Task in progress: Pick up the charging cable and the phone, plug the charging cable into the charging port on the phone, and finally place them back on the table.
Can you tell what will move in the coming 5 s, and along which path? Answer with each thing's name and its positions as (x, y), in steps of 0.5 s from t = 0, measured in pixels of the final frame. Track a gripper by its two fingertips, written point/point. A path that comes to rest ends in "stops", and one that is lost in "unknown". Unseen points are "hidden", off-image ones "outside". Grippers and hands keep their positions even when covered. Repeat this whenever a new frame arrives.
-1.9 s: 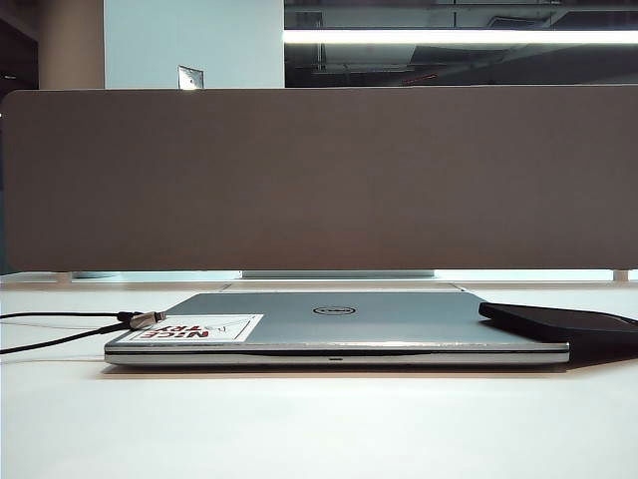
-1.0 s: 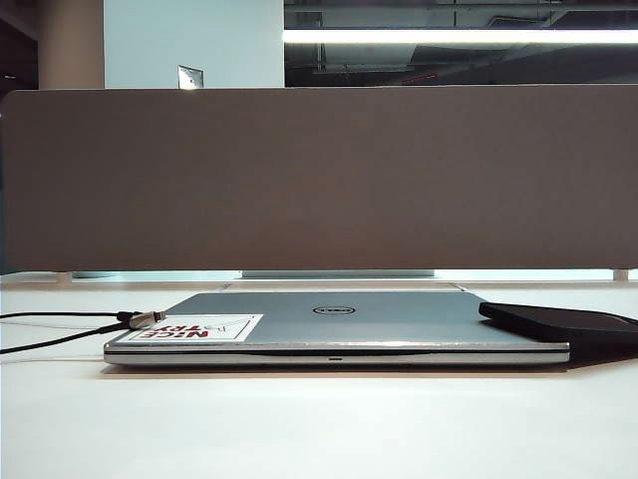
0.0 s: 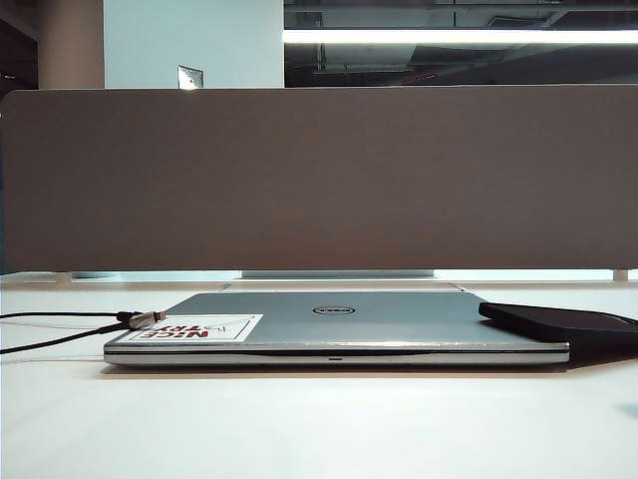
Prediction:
black charging cable with silver plug: (100, 331) (100, 331) (100, 331) (100, 331) (100, 331) (100, 331) (100, 331) (100, 332) (94, 317) (107, 287) (132, 279)
robot's left gripper: outside (40, 123)/(45, 123) (54, 204)/(58, 205) (90, 236)/(111, 259) (93, 285)/(102, 315) (98, 310)/(104, 341) (109, 316)/(117, 348) (114, 324)/(119, 341) (113, 329)/(116, 333) (116, 269)/(120, 271) (199, 230)/(205, 228)

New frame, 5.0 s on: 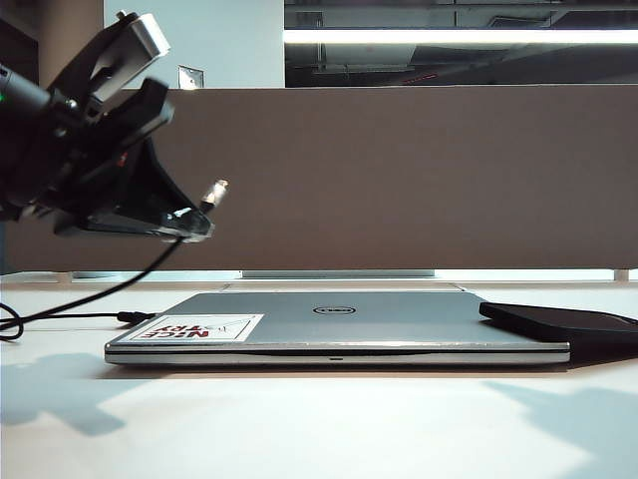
black charging cable with silver plug: (133, 279) (137, 311) stops
robot's left gripper: (200, 230)/(206, 228) (203, 269)/(209, 266) (197, 281)/(203, 279) (199, 277)/(205, 275) stops
robot's right gripper: outside (621, 6)/(621, 6) outside outside (590, 254)/outside (593, 269)/outside (606, 266)/outside (603, 280)/outside (602, 280)/outside (594, 280)/outside (597, 285)/outside

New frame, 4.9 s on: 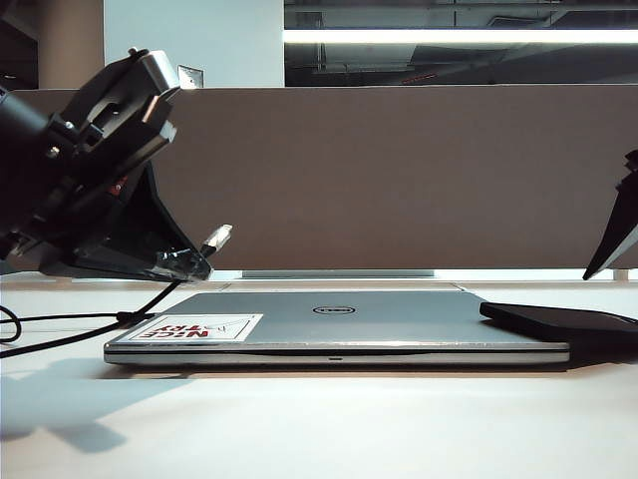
black smartphone: (566, 323) (566, 323) (566, 323) (566, 323) (566, 323) (566, 323) (566, 323) (565, 320) (561, 311) (553, 302) (549, 300)
robot's right gripper: (597, 284)/outside (586, 285)/outside (582, 285)/outside (580, 284)/outside (594, 303)/outside (607, 322)/outside (608, 325)/outside (613, 329)/(636, 355) (614, 324)/(629, 341) (608, 309)/(613, 315) (603, 304)/(608, 310)

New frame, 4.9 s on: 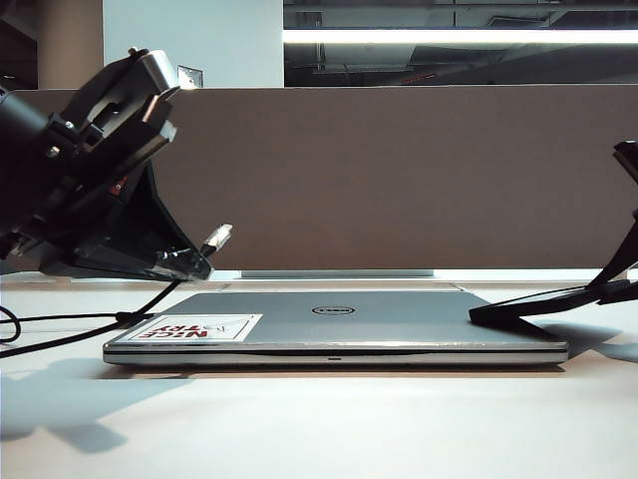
black smartphone: (550, 301) (543, 295) (554, 275) (578, 250) (608, 259) (625, 295) (630, 321) (623, 329) (617, 330) (612, 331) (612, 332)
robot's right gripper: (604, 305)/(610, 312) (600, 288)/(604, 294) (603, 256)/(608, 261) (612, 219)/(618, 223) (635, 200)/outside outside outside outside outside (619, 296)/outside (608, 320)/(633, 325)

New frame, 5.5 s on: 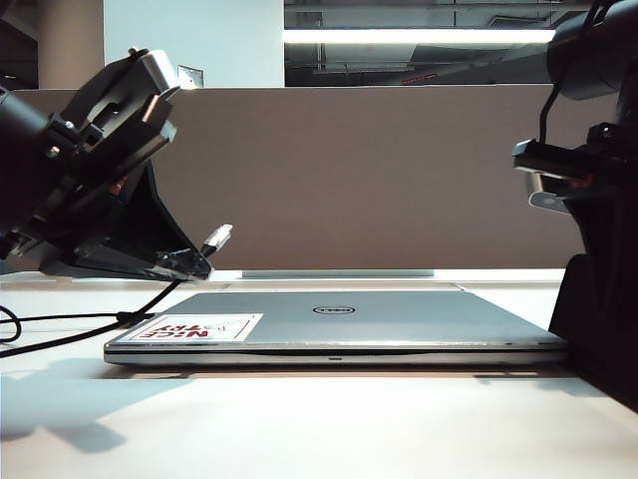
black charging cable with silver plug: (137, 315) (137, 315) (151, 326) (158, 337) (158, 339) (157, 338) (159, 351) (161, 351) (162, 357) (164, 367) (164, 367)
black smartphone: (612, 332) (604, 302) (506, 217) (416, 188) (392, 207) (370, 212) (346, 202) (320, 210) (301, 223) (300, 241) (300, 251)
robot's left gripper: (200, 275)/(206, 273) (200, 275)/(206, 273) (221, 280)/(227, 277) (240, 286)/(247, 282) (237, 292)/(244, 288) (237, 292)/(244, 287) (243, 286)/(250, 280) (261, 288)/(268, 281) (261, 297)/(268, 291) (262, 310)/(269, 303) (262, 310)/(269, 303)
robot's right gripper: (611, 323)/(636, 328) (632, 323)/outside (513, 210)/(519, 213) (388, 169)/(392, 173) (381, 191)/(384, 196) (362, 200)/(364, 206) (353, 188)/(355, 194) (328, 203)/(329, 209) (313, 211)/(315, 217) (314, 238)/(316, 244) (314, 238)/(315, 244)

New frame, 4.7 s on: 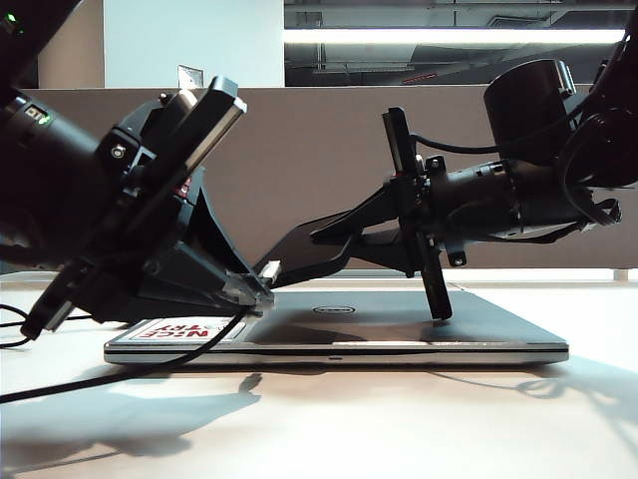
black charging cable with silver plug: (164, 365) (163, 367) (163, 369) (162, 369) (162, 373) (162, 379) (163, 378) (163, 373) (163, 376) (167, 374) (187, 328)
black smartphone: (301, 251) (299, 250) (299, 249) (300, 249) (296, 249) (289, 248) (291, 246) (292, 246) (287, 246) (290, 243) (336, 214)
robot's left gripper: (262, 310)/(269, 303) (260, 313)/(268, 307) (259, 316)/(267, 309) (259, 316)/(267, 310) (259, 316)/(267, 310) (258, 322)/(265, 316) (257, 323)/(265, 317) (261, 315)/(269, 309) (265, 313)/(272, 307) (261, 301)/(292, 273) (268, 196)/(268, 196)
robot's right gripper: (314, 238)/(315, 244) (314, 238)/(315, 244) (313, 237)/(314, 243) (314, 238)/(315, 244) (314, 238)/(315, 244) (300, 236)/(302, 242) (299, 234)/(300, 240) (299, 234)/(301, 240) (295, 234)/(297, 240) (292, 235)/(294, 241) (354, 196)/(356, 201)

